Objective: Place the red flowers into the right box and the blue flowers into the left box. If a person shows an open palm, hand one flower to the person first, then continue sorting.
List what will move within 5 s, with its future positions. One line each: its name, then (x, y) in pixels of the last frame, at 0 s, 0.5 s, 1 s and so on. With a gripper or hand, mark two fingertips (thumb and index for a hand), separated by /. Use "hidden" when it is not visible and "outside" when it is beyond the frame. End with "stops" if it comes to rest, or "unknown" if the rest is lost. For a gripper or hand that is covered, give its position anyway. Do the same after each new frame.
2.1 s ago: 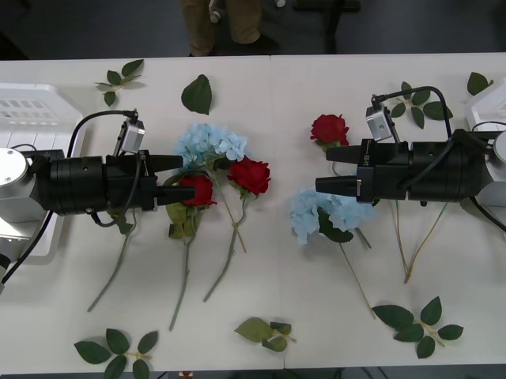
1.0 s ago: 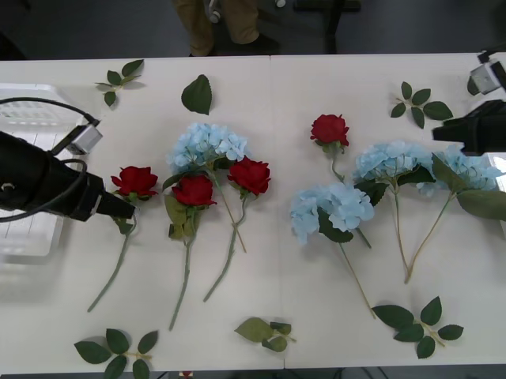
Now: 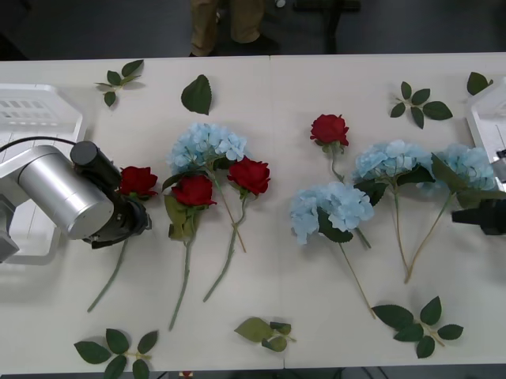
red rose: (127, 221) (127, 221) (127, 221) (120, 223) (118, 199) (165, 140) (211, 81) (259, 62) stops
blue hydrangea: (455, 193) (455, 192) (454, 191) (451, 191) (439, 193) (442, 178) (445, 163) (454, 167) (445, 174) stops
blue hydrangea: (393, 188) (393, 188) (393, 188) (393, 188) (385, 186) stops
robot's left gripper: (149, 225)/(105, 233) (147, 229)/(104, 234) (143, 224)/(117, 227) (131, 227)/(131, 227) (124, 202)/(123, 202) (90, 152)/(90, 152) (196, 86)/(195, 86) (262, 78)/(262, 77) stops
robot's right gripper: (454, 216)/(467, 215) (433, 203)/(450, 204) (427, 192)/(445, 195) (426, 196)/(447, 195) (425, 198)/(425, 198) (446, 172)/(446, 172) (441, 163)/(441, 164) (461, 169)/(461, 169) (439, 173)/(464, 168) (420, 156)/(425, 152) (316, 162)/(323, 157)

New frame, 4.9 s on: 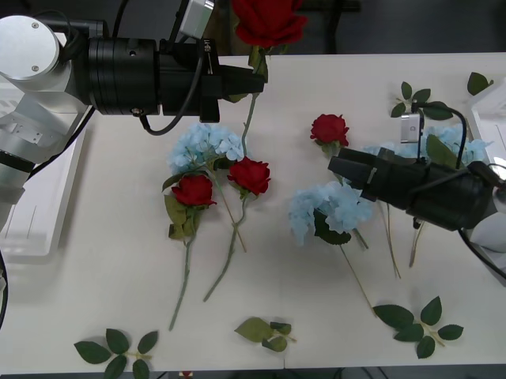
red rose: (259, 63) (270, 72) (282, 81) (330, 75) (389, 65) (447, 55) hidden hidden hidden hidden hidden
human hand: outside outside outside outside outside (325, 3)/(322, 14) (314, 34)/(312, 47) (304, 66)/(302, 79) (293, 97)/(293, 112) (285, 96)/(285, 110) (283, 92)/(284, 109)
robot's left gripper: (262, 80)/(262, 79) (269, 88)/(269, 88) (286, 101)/(286, 101) (292, 115)/(281, 86) (295, 121)/(280, 81) stops
robot's right gripper: (330, 160)/(338, 152) (263, 136)/(275, 135) (233, 142)/(245, 140) (239, 141)/(239, 141) (302, 139)/(302, 139) (418, 129)/(418, 129) (422, 90)/(422, 91) outside outside outside outside

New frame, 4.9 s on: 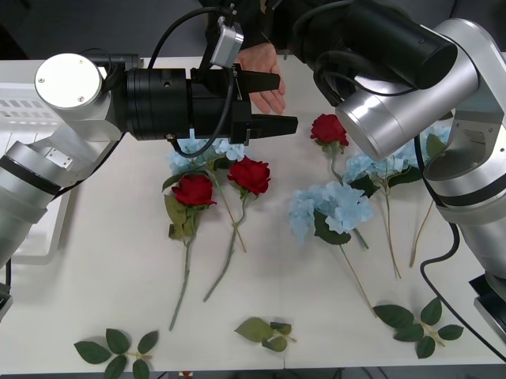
blue hydrangea: (445, 174) (445, 174) (445, 174) (445, 174) (445, 174) (445, 174) (445, 174) (444, 174) (442, 174) (440, 174) (429, 167)
robot's left gripper: (295, 121)/(280, 82) (295, 121)/(280, 82) (295, 120)/(280, 82) (295, 120)/(280, 82) (295, 120)/(280, 82) (295, 120)/(280, 82) (294, 121)/(279, 82) (283, 125)/(268, 87) (180, 178)/(159, 159) (151, 199)/(109, 191) (175, 226)/(131, 222)
robot's right gripper: outside outside outside outside outside (280, 1)/(319, 4) (403, 116)/(436, 110) (462, 194)/(497, 188) (441, 190)/(472, 192) (419, 186)/(448, 188) (425, 189)/(425, 189)

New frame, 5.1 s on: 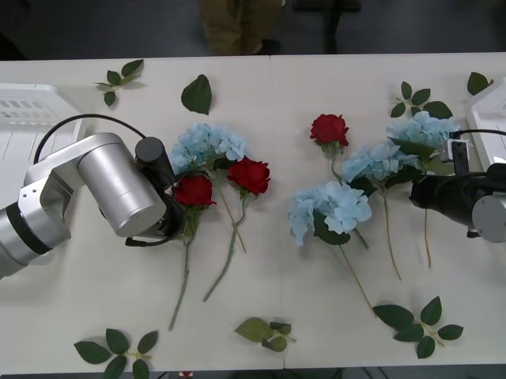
red rose: (187, 229) (187, 229) (188, 229) (192, 228) (168, 215) (150, 173) (196, 112) (232, 77) (252, 80) (268, 83) (268, 83)
blue hydrangea: (426, 166) (388, 98) (308, 78) (275, 80) (275, 79) (306, 93) (381, 127) (426, 151) (427, 159) (428, 165) (429, 166)
robot's left gripper: (182, 230)/(138, 225) (200, 242)/(157, 235) (206, 243)/(166, 235) (195, 236)/(186, 235) (167, 220)/(167, 220) (126, 177)/(125, 177) (169, 91)/(169, 91) (268, 95)/(268, 94) (283, 100)/(283, 99) stops
robot's right gripper: (418, 186)/(419, 186) (387, 118)/(387, 118) (275, 105)/(275, 105) (260, 107)/(260, 107) (260, 106)/(260, 106) (268, 100)/(268, 100) (381, 155)/(381, 155) (420, 179)/(421, 179) (393, 190)/(412, 188) (425, 157)/(436, 154) (298, 201)/(315, 180)

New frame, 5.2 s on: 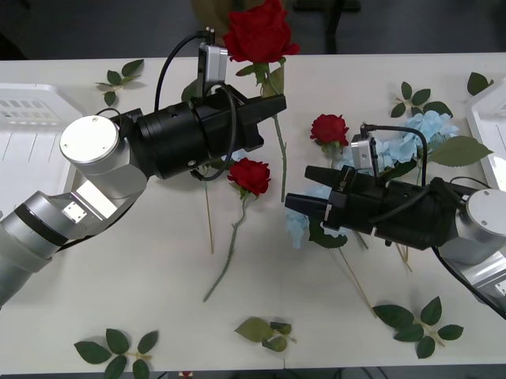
human hand: outside outside outside outside outside outside outside outside outside (357, 60)/(329, 102) (349, 80)/(320, 118)
robot's left gripper: (283, 98)/(283, 98) (283, 98)/(283, 98) (283, 98)/(283, 98) (295, 104)/(273, 91) (299, 107)/(271, 89) (255, 164)/(233, 141) (152, 212)/(133, 188) (158, 192)/(120, 189) (207, 198)/(167, 202) (223, 208)/(184, 208) (224, 196)/(187, 197)
robot's right gripper: (286, 195)/(303, 171) (266, 163)/(282, 149) (256, 158)/(256, 158) (269, 160)/(269, 159) (393, 143)/(393, 143) outside outside outside (469, 161)/(504, 167) (410, 199)/(443, 204) (399, 185)/(431, 190)

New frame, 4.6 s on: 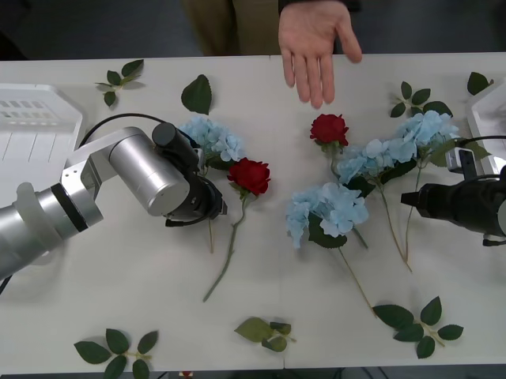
blue hydrangea: (429, 166) (429, 157) (428, 148) (428, 140) (397, 86) (363, 38) (316, 17) (312, 20) stops
human hand: (357, 60)/(329, 102) (347, 84)/(318, 122) (336, 109)/(306, 143) (325, 133)/(295, 163) (322, 133)/(292, 162) (319, 130)/(291, 160) (315, 117)/(296, 149) (272, 70)/(300, 108) (271, 81)/(298, 117) (271, 99)/(284, 123) (266, 103)/(270, 120)
robot's left gripper: (224, 210)/(185, 209) (218, 193)/(188, 194) (199, 192)/(199, 192) stops
robot's right gripper: (405, 198)/(437, 203) (402, 179)/(433, 185) (410, 177)/(412, 177) (415, 155)/(415, 155) (445, 82)/(445, 82) (350, 36)/(351, 36) (299, 10)/(299, 10) (298, 10)/(299, 10) (299, 9)/(299, 9) (299, 9)/(299, 9) (288, 3)/(310, 14)

